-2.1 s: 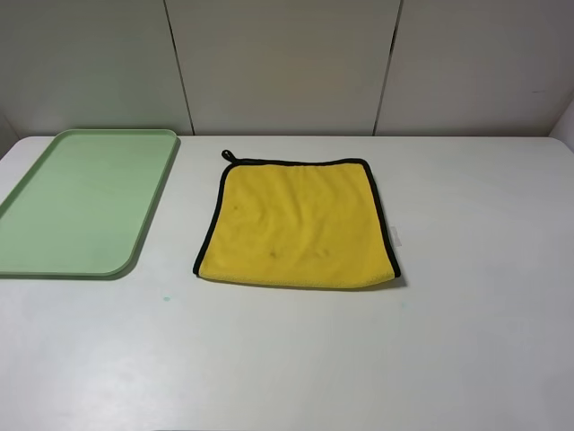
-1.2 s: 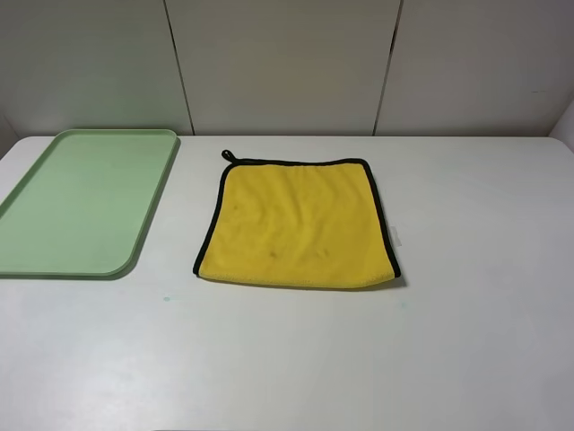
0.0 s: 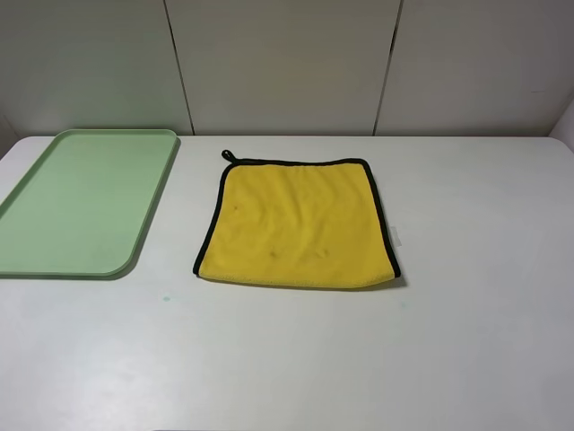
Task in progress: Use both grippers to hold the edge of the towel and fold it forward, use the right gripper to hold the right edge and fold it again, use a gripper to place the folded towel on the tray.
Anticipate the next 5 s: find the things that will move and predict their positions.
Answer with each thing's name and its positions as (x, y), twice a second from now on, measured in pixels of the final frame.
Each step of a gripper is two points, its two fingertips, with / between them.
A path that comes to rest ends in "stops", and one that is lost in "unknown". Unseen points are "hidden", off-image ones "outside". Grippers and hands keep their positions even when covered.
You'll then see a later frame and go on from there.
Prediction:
left gripper: outside outside outside outside outside outside (63, 209)/(1, 143) (78, 219)/(29, 149) (104, 236)/(75, 158) (130, 253)/(121, 168) (156, 271)/(164, 188)
right gripper: outside outside outside outside (553, 286)/(572, 211) (520, 287)/(572, 207) (480, 283)/(516, 195) (456, 278)/(478, 191) (443, 274)/(462, 194) (431, 270)/(446, 196) (423, 271)/(437, 201)

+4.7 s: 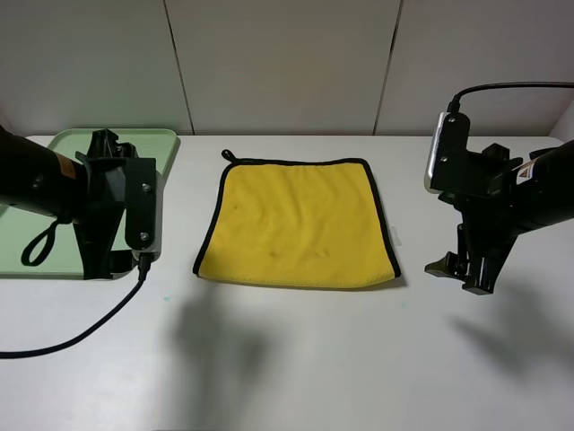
left gripper: (142, 260)/(142, 172) (168, 280)/(181, 200) (191, 287)/(211, 216) (206, 281)/(226, 216) (209, 279)/(229, 213) (209, 279)/(230, 213) (209, 279)/(230, 213) (209, 279)/(229, 213) (209, 279)/(228, 212) (209, 277)/(226, 217) (209, 272)/(221, 229)
right gripper: (425, 268)/(439, 198) (422, 273)/(435, 203) (419, 274)/(433, 206) (418, 272)/(431, 204) (416, 267)/(430, 199) (411, 263)/(428, 195) (406, 266)/(422, 202) (394, 278)/(407, 216) (374, 290)/(385, 229) (366, 295)/(375, 239) (371, 291)/(379, 246)

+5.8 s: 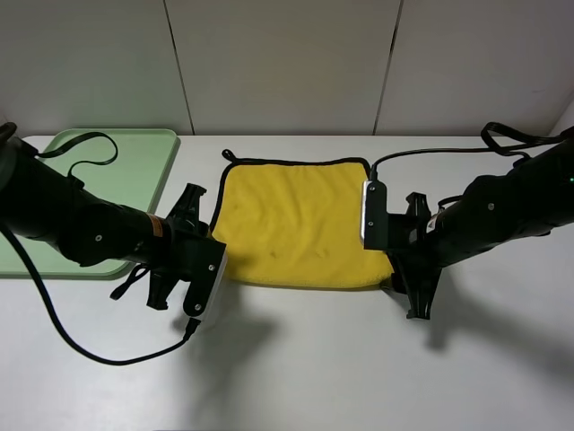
yellow towel with black trim: (297, 226) (297, 224) (297, 223) (297, 221) (299, 214) (297, 213) (294, 216) (291, 220) (293, 221) (298, 238) (296, 246)
left gripper: (208, 266)/(213, 248) (211, 260)/(213, 255) (211, 260)/(212, 254) (209, 251)/(211, 245) (204, 230)/(206, 224) (196, 205)/(198, 199) (186, 192)/(188, 185) (176, 184)/(178, 174) (180, 187)/(182, 177) (196, 197)/(198, 191) (206, 204)/(208, 198)
right gripper: (379, 285)/(385, 258) (381, 276)/(384, 269) (382, 274)/(384, 268) (383, 271)/(385, 266) (389, 257)/(391, 251) (398, 241)/(401, 234) (410, 232)/(413, 224) (421, 225)/(425, 216) (415, 212)/(420, 205) (404, 223)/(407, 216) (390, 233)/(393, 226)

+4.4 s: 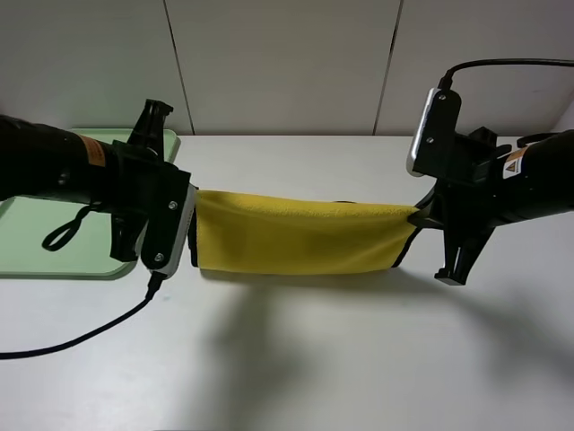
yellow towel with black trim: (298, 235) (297, 247) (292, 244) (288, 241) stops
left gripper: (193, 196)/(195, 189) (208, 204)/(209, 198) (199, 203)/(200, 197) (190, 202)/(191, 196) (184, 209)/(186, 188) (179, 234)/(186, 168) stops
right gripper: (407, 220)/(411, 213) (391, 234)/(394, 228) (386, 228)/(389, 221) (381, 221)/(384, 214) (376, 223)/(383, 204) (366, 241)/(385, 185) (366, 240)/(385, 185) (365, 241)/(409, 194) (393, 260)/(432, 225) (452, 286)/(491, 258) (512, 287)/(561, 278)

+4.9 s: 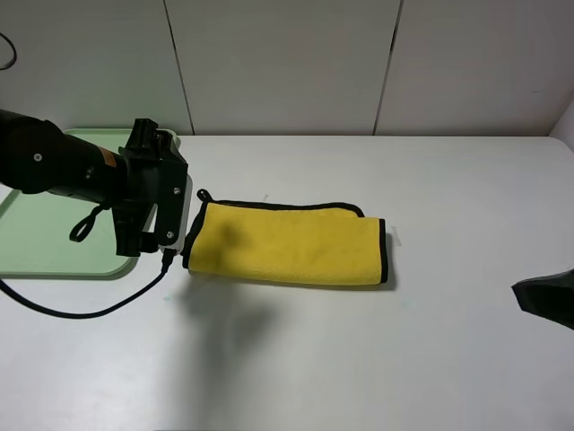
left gripper: (179, 234)/(186, 168) (179, 234)/(186, 168) (179, 234)/(186, 168) (179, 234)/(186, 168) (181, 234)/(185, 168) (191, 221)/(180, 171) (208, 200)/(175, 198) (212, 216)/(179, 225) (224, 223)/(190, 233) (232, 226)/(200, 236) (219, 232)/(209, 236)

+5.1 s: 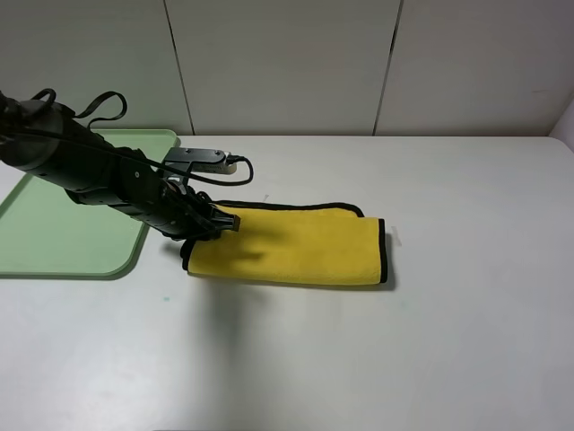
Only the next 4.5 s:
yellow towel with black trim: (286, 243) (283, 243) (282, 243) (280, 240) (272, 235) (253, 234) (242, 233) (254, 236) (274, 243) (281, 251)
left gripper: (216, 233)/(211, 236) (215, 233)/(211, 235) (214, 230)/(209, 232) (213, 212)/(207, 214) (213, 189)/(208, 191) (199, 182)/(194, 183) (198, 175)/(193, 176) (228, 176)/(223, 177) (266, 203)/(261, 204) (286, 235)/(281, 237)

